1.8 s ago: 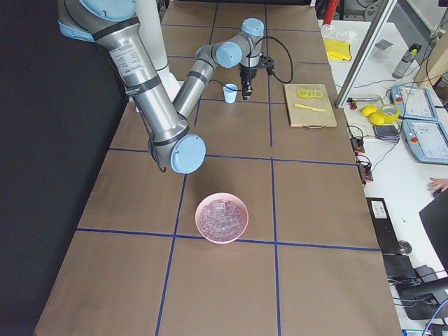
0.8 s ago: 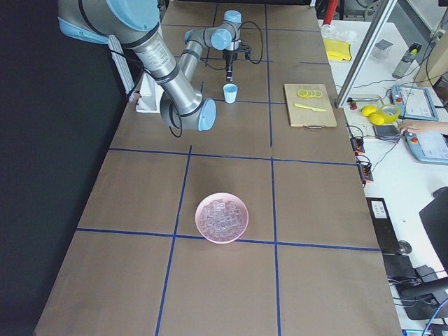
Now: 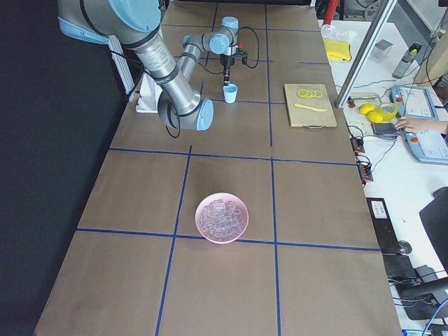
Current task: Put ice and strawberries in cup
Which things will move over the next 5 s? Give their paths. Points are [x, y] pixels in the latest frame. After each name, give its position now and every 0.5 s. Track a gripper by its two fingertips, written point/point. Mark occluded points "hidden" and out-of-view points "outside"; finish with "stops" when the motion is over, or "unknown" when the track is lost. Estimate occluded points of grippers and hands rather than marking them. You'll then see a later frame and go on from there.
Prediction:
robot's left gripper: outside outside outside outside outside outside [250, 5]/[250, 11] [248, 19]/[248, 25] [245, 33]/[246, 40] [245, 36]/[245, 43] [242, 39]/[243, 46]
robot's right gripper: [225, 84]/[225, 86] [226, 84]/[226, 86] [227, 81]/[227, 87] [229, 78]/[229, 87] [235, 76]/[235, 86] [244, 78]/[243, 89] [252, 87]/[254, 100] [261, 106]/[266, 121] [260, 129]/[266, 147] [258, 139]/[263, 158] [257, 141]/[262, 160]

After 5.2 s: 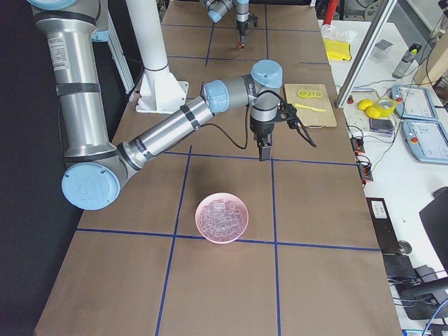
small red strawberry: [240, 46] [240, 46] [240, 46] [240, 46] [240, 46] [240, 46] [239, 48] [238, 53] [236, 58] [234, 68] [231, 78]
robot's left gripper: [240, 40]/[241, 48] [236, 39]/[237, 46] [237, 40]/[238, 47] [238, 41]/[238, 48] [238, 42]/[238, 48] [238, 44]/[238, 46] [239, 40]/[240, 42] [241, 42]/[243, 45] [232, 63]/[233, 65] [229, 78]/[230, 81] [228, 81]/[229, 84]
robot's right gripper: [257, 141]/[262, 160] [257, 140]/[263, 159] [258, 140]/[263, 159] [258, 140]/[263, 159] [258, 140]/[263, 159] [258, 139]/[263, 159] [257, 140]/[263, 159] [257, 145]/[262, 165] [257, 151]/[262, 172] stops

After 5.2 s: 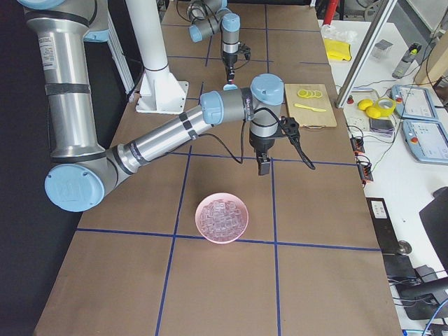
robot's left gripper: [228, 81]/[228, 84] [227, 80]/[228, 84] [227, 75]/[229, 84] [236, 62]/[239, 70] [253, 35]/[253, 43] [264, 11]/[262, 19] outside outside outside stops
robot's right gripper: [257, 152]/[262, 173] [257, 152]/[262, 174] [257, 153]/[262, 174] [256, 166]/[261, 188] [246, 195]/[250, 220] [248, 204]/[251, 230] [250, 203]/[253, 229] [247, 206]/[249, 232] [244, 209]/[246, 235] stops

